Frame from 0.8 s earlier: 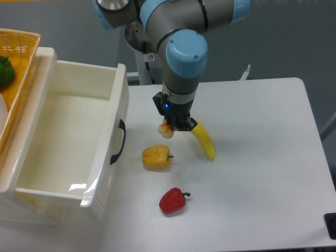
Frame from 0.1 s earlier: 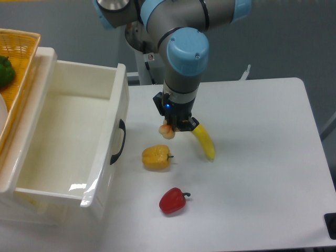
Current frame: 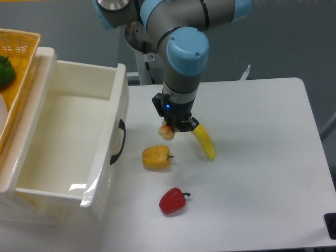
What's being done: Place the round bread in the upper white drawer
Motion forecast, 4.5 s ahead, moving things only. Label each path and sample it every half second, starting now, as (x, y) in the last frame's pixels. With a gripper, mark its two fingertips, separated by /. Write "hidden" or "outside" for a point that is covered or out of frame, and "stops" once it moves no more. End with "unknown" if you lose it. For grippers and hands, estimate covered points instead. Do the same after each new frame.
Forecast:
round bread: (168, 131) (165, 133) (157, 127) (144, 114) (122, 102) (102, 104) (90, 111) (86, 119) (81, 149) (82, 159)
gripper: (175, 129)/(169, 124) (171, 132)/(165, 128) (164, 129)/(156, 125) (152, 118)/(143, 116) (126, 102)/(113, 97) (108, 110)/(92, 104) (99, 114)/(83, 107) (92, 122)/(74, 113) (96, 124)/(63, 107) (93, 122)/(60, 105)

